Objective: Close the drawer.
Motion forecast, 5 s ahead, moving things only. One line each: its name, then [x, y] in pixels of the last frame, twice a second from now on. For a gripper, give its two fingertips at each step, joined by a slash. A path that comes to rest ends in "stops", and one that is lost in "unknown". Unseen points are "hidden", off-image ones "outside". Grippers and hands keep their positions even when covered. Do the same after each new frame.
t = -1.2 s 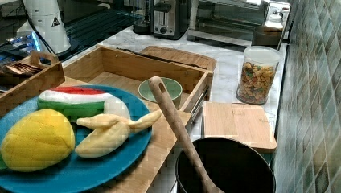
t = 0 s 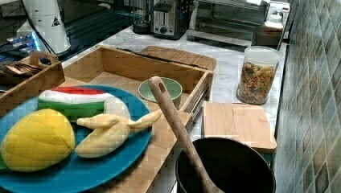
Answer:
wooden drawer with black handle: [140, 82] [140, 82] [140, 82] [140, 82] [140, 82] [140, 82] [135, 85] [130, 89] [119, 98] [100, 115] [88, 125]
small green bowl: [160, 93] [160, 93] [160, 93] [160, 93] [160, 93] [160, 93] [157, 97] [153, 101] [151, 103] hidden hidden
black robot gripper: [184, 15]/[186, 13] [181, 28]/[184, 26] [178, 41]/[181, 39] [177, 53]/[180, 52] [173, 61]/[175, 59] [163, 60]/[166, 59] [159, 64]/[162, 62] [155, 68]/[159, 67] [148, 76]/[151, 74] [134, 89]/[138, 87] [125, 97]/[129, 95]

